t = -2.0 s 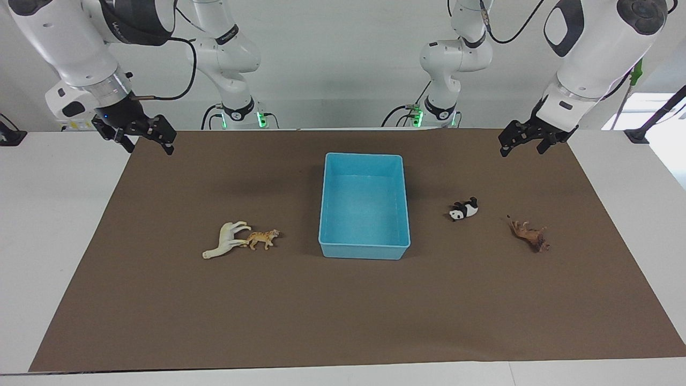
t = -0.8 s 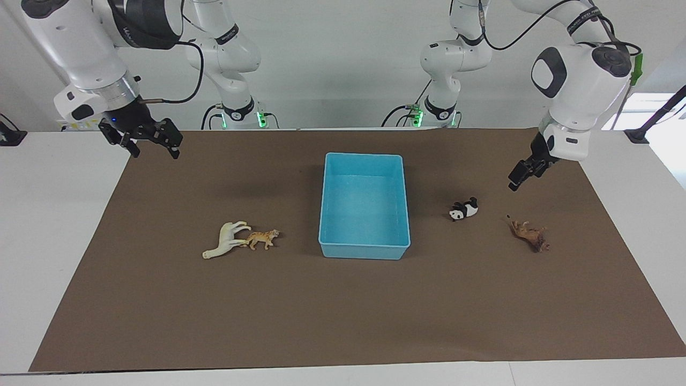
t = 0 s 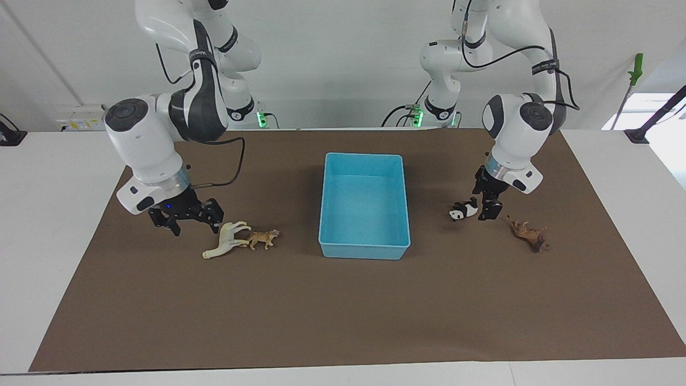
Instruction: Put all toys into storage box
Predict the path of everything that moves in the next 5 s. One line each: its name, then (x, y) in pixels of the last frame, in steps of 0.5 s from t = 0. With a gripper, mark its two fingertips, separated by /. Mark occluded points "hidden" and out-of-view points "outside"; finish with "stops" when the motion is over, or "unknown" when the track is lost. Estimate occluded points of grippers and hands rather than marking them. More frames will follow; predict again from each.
black and white toy panda: (464, 210) (464, 210) (464, 210) (464, 211) (466, 211) (428, 196) (374, 200) (360, 204) stops
cream toy llama: (227, 239) (227, 239) (227, 239) (227, 239) (226, 240) (224, 241) (218, 232) (251, 204) (326, 179) (351, 179) (347, 190)
robot's left gripper: (483, 220)/(476, 196) (475, 223)/(462, 201) (467, 221)/(455, 200) (465, 223)/(453, 204) (467, 221)/(459, 208) (436, 208)/(431, 193) (362, 191)/(364, 176) (401, 188)/(405, 165) (510, 201)/(520, 181) (529, 231)/(544, 214) (526, 234)/(539, 217)
robot's right gripper: (182, 235)/(217, 233) (206, 239)/(238, 236) (206, 236)/(238, 234) (208, 239)/(239, 237) (211, 243)/(241, 241) (217, 244)/(231, 243) (212, 238)/(225, 237) (235, 203)/(250, 204) (338, 168)/(352, 169) (321, 152)/(354, 156) (237, 194)/(272, 198)

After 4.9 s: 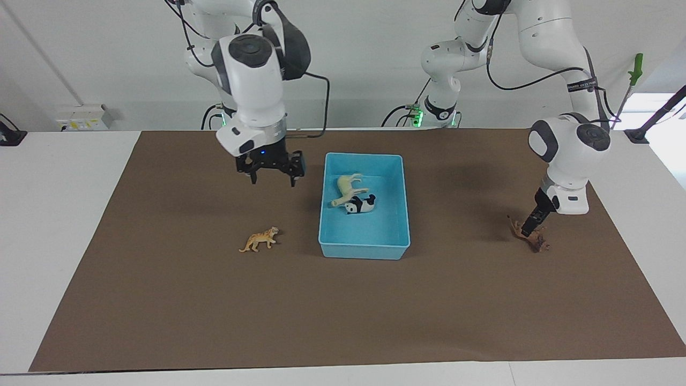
orange toy tiger: (260, 239) (260, 239) (260, 239) (260, 239) (261, 240) (262, 242) (263, 243) (308, 213) (362, 191) (377, 184) (374, 181)
brown toy lion: (530, 235) (530, 235) (532, 234) (535, 230) (494, 223) (436, 216) (389, 211) stops
robot's left gripper: (527, 235)/(542, 218) (523, 238)/(533, 220) (524, 240)/(530, 225) (534, 235)/(537, 228) (441, 215)/(444, 207) (374, 195)/(378, 188) (381, 192)/(391, 173) (484, 167)/(503, 151) (504, 155)/(536, 150) (511, 156)/(545, 154) (501, 153)/(535, 152)
robot's right gripper: (256, 182)/(292, 185) (237, 210)/(262, 220) (244, 222)/(258, 241) (249, 230)/(261, 250) (254, 232)/(265, 252) (257, 235)/(266, 251) (259, 241)/(264, 247) (280, 209)/(286, 216) (368, 171)/(382, 178) (304, 158)/(332, 170) (171, 146)/(204, 151)

